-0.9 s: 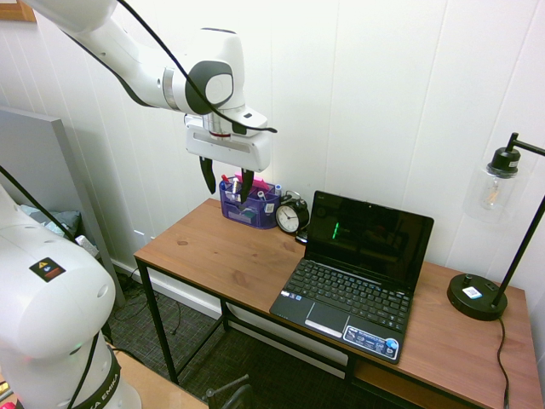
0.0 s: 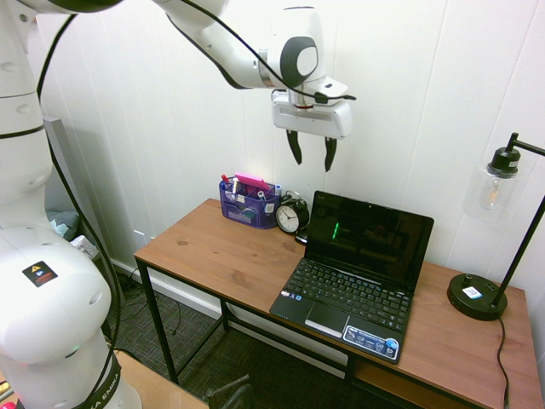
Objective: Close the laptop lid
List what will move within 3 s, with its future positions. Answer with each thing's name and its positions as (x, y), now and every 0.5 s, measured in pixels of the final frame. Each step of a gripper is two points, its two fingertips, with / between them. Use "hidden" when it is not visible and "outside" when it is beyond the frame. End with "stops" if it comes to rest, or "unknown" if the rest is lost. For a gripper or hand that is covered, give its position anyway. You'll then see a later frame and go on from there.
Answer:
black laptop: (354, 275) (354, 275) (354, 275) (354, 275) (354, 275) (352, 283) (349, 293)
gripper: (327, 169)/(301, 162) (369, 182)/(342, 174) (386, 201)/(359, 190) (380, 203)/(365, 197) (375, 209)/(371, 208) (368, 224)/(368, 224) (367, 255)/(367, 255)

